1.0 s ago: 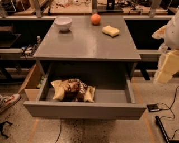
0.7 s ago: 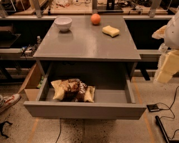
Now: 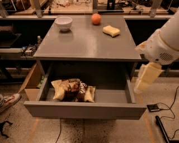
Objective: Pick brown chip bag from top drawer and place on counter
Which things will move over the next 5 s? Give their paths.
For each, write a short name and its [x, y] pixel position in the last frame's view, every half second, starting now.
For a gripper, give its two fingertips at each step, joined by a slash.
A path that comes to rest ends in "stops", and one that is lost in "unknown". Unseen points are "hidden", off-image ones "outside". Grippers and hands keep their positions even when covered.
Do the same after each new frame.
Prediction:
brown chip bag: [73, 91] [73, 91] [73, 91] [73, 91] [73, 91] [73, 91] [73, 91] [73, 91] [73, 91] [72, 91] [79, 90]
robot gripper: [138, 92]/[136, 86] [124, 97]/[123, 90] [116, 101]/[115, 93] [106, 101]/[105, 95] [95, 100]/[95, 94] [86, 98]/[86, 93] [81, 99]/[81, 93] [79, 99]/[79, 93] [77, 99]/[77, 92] [79, 96]/[80, 92] [87, 91]/[88, 88]

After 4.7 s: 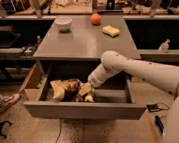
brown chip bag: [72, 91] [82, 90] [91, 87] [97, 84] [102, 77] [105, 66] [102, 55] [96, 46] [84, 42] [74, 38] [72, 36]
robot gripper: [80, 94]/[81, 92] [91, 89]/[91, 87] [101, 86]/[102, 83] [108, 84]/[109, 80] [114, 78]/[115, 74] [118, 68]/[119, 63] [114, 55]/[115, 51] [107, 45]/[108, 41] [94, 39]/[95, 36] [84, 35]/[85, 32] [82, 34]/[83, 31]

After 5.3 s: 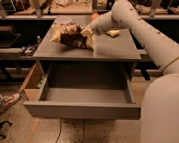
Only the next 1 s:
robot gripper: [81, 34]/[82, 30] [82, 39]/[83, 31] [91, 39]/[91, 32]

